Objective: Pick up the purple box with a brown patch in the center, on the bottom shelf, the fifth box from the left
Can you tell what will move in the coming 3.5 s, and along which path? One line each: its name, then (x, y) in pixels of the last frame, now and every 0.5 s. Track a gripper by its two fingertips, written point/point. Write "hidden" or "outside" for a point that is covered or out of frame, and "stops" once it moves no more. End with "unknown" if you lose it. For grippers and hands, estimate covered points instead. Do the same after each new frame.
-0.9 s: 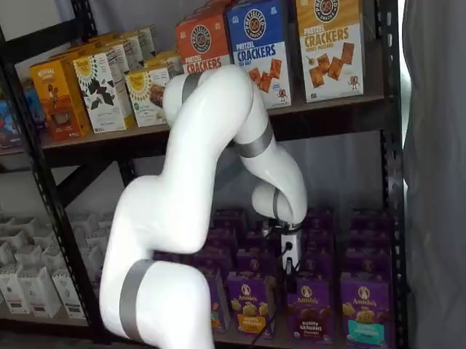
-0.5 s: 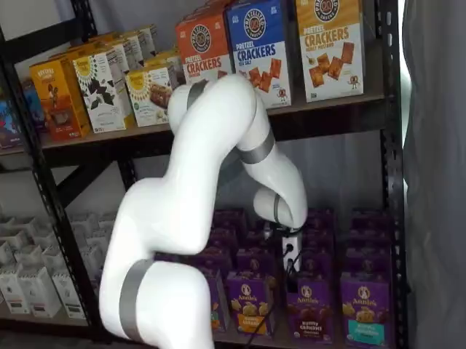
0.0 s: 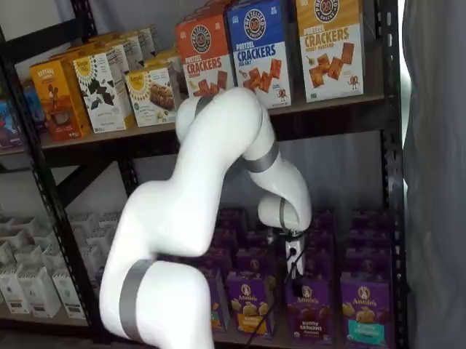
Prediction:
purple Annie's chocolate Bunny Grahams box with brown patch: (309, 308) (309, 308) (309, 308) (309, 308) (309, 309) (307, 309) (298, 309) (288, 308)
gripper: (297, 292)/(300, 269) (301, 298)/(303, 276) (302, 298)/(304, 280) (303, 296)/(304, 283) (303, 296)/(304, 286) (302, 296)/(303, 288) (295, 296)/(296, 288) (281, 292)/(282, 283)

